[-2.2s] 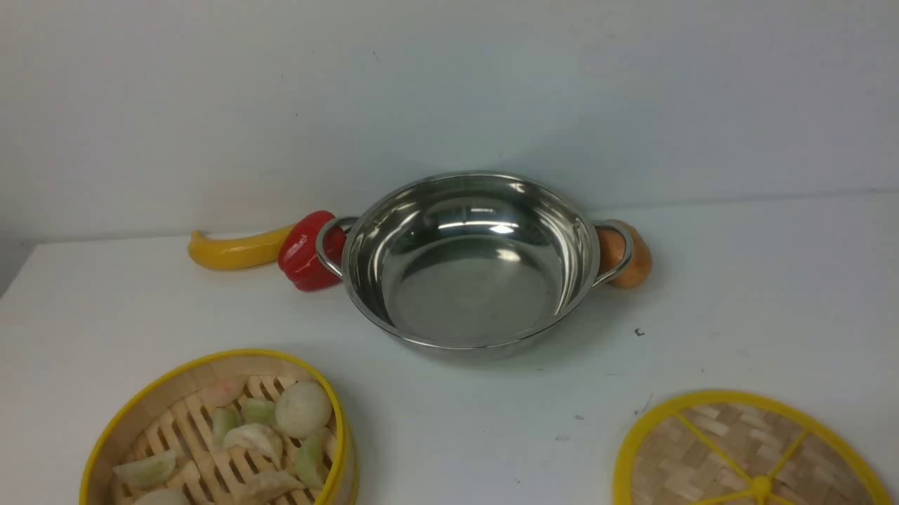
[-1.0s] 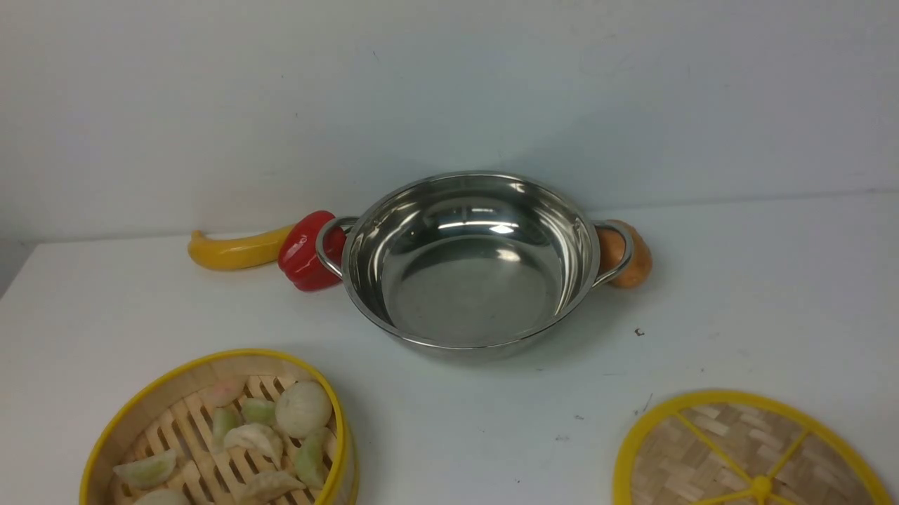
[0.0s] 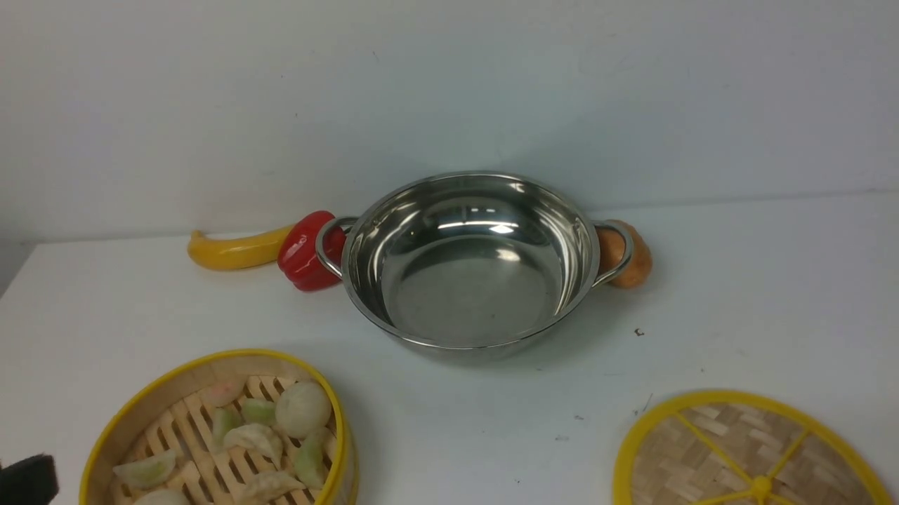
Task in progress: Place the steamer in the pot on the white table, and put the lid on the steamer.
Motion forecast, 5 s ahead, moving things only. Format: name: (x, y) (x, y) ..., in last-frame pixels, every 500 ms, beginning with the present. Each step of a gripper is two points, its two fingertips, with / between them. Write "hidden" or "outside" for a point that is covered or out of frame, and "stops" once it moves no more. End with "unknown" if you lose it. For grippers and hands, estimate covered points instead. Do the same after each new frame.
yellow-rimmed bamboo steamer with dumplings: (218, 462) (218, 462) (218, 462) (218, 462) (218, 462) (218, 462) (215, 462) (209, 445) (237, 352) (291, 267) (411, 220)
robot's left gripper: (2, 451)/(42, 446) outside (55, 335)/(83, 346) (101, 366)/(122, 374) (109, 394)/(130, 401) (118, 409)/(138, 416) (124, 416)/(144, 423) (130, 412)/(132, 413) (148, 308)/(151, 308) (196, 230)/(199, 230) (325, 207)/(328, 206)

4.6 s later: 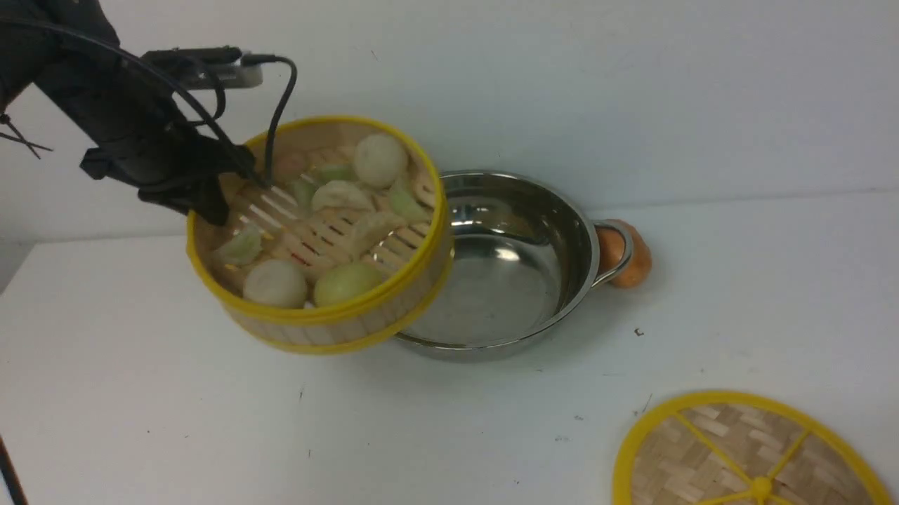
yellow-rimmed bamboo steamer with dumplings: (320, 234) (434, 216) (439, 225) (446, 235) (460, 249) (462, 251) (470, 257) stops
robot's left gripper: (218, 208)/(221, 208) (339, 208)/(341, 207) (377, 194)/(380, 194) (358, 219)/(361, 219) (377, 234)/(379, 233) (382, 229)/(389, 228) (388, 221)/(426, 214) (396, 222)/(430, 214) (397, 223)/(430, 216) (373, 138)/(410, 133) outside

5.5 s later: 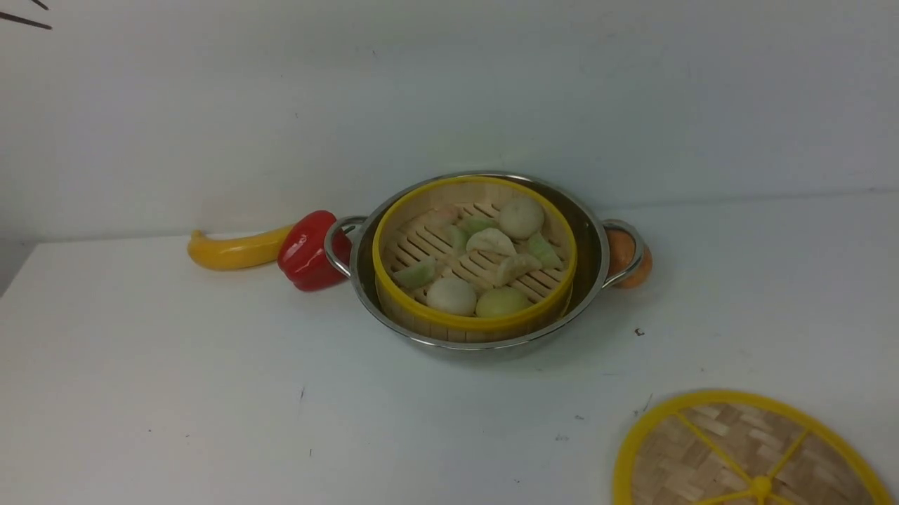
robot's left gripper: outside outside/(329, 9) (77, 400)/(140, 406) outside outside outside stops

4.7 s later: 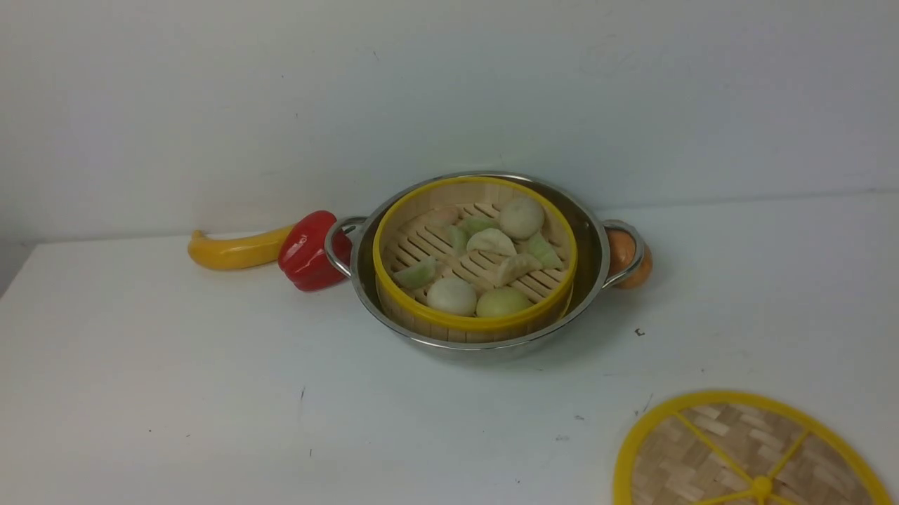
yellow-rimmed woven bamboo lid: (756, 491) (756, 491) (756, 491) (756, 491) (756, 491) (756, 491) (756, 491) (755, 493) (764, 493) (740, 421) (662, 302)
robot's right gripper: outside (874, 454)/outside (789, 484)/(815, 454) (756, 483)/(786, 460) (751, 480)/(779, 458) (752, 498)/(781, 476) outside/(780, 483) (756, 502)/(776, 486) (771, 500)/(783, 491) (780, 441)/(793, 430) (685, 273)/(698, 264)

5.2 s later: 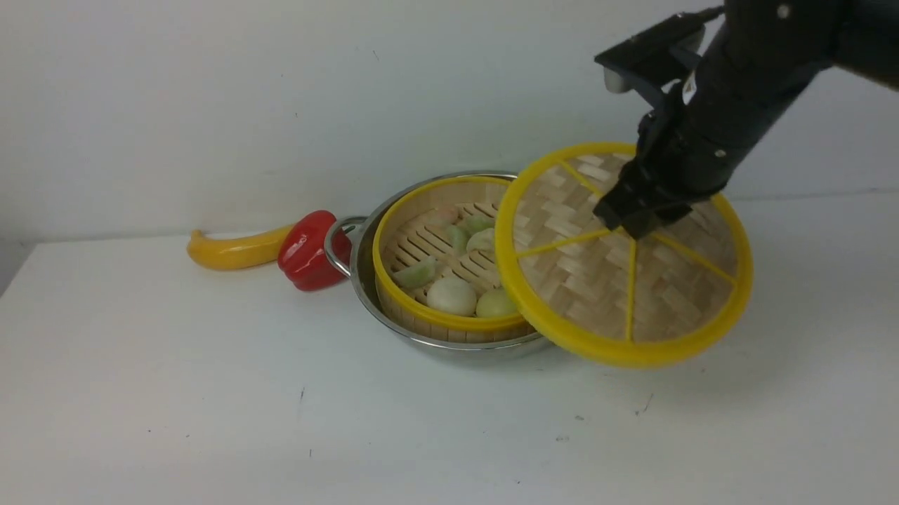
yellow-rimmed woven bamboo lid: (624, 254) (532, 199) (508, 229) (486, 260) (489, 234) (484, 237) (478, 240) (474, 235) (478, 243) stops
robot's right gripper: (636, 230)/(648, 222) (545, 179)/(555, 172) (518, 204)/(527, 197) (487, 232)/(495, 224) (488, 212)/(496, 204) (477, 203)/(485, 195) (476, 217)/(484, 209) (473, 212)/(481, 204) (474, 217)/(481, 209) (473, 212)/(481, 203) (474, 222)/(482, 215)

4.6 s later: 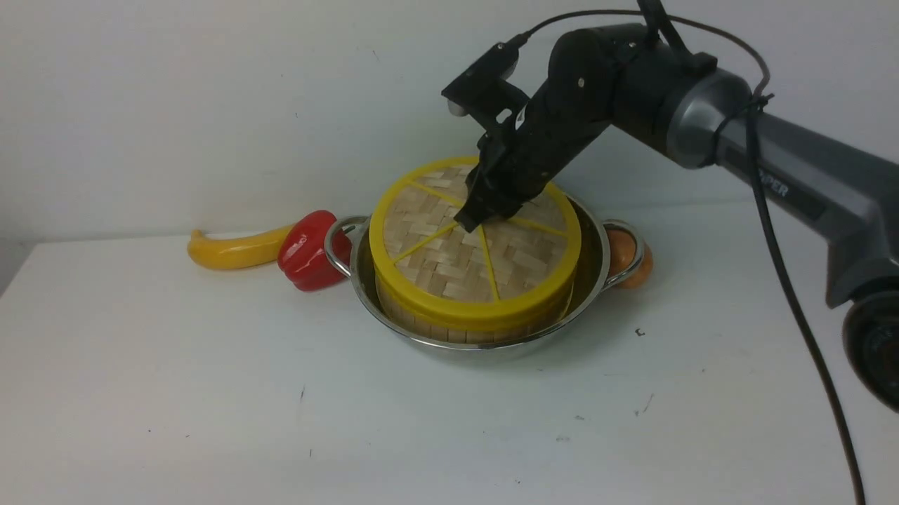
robot's right gripper: (472, 216)/(480, 208) (474, 222)/(482, 214) (472, 221)/(480, 213) (477, 218)/(484, 210) (472, 219)/(485, 206) (506, 65)/(547, 28) outside outside outside outside outside

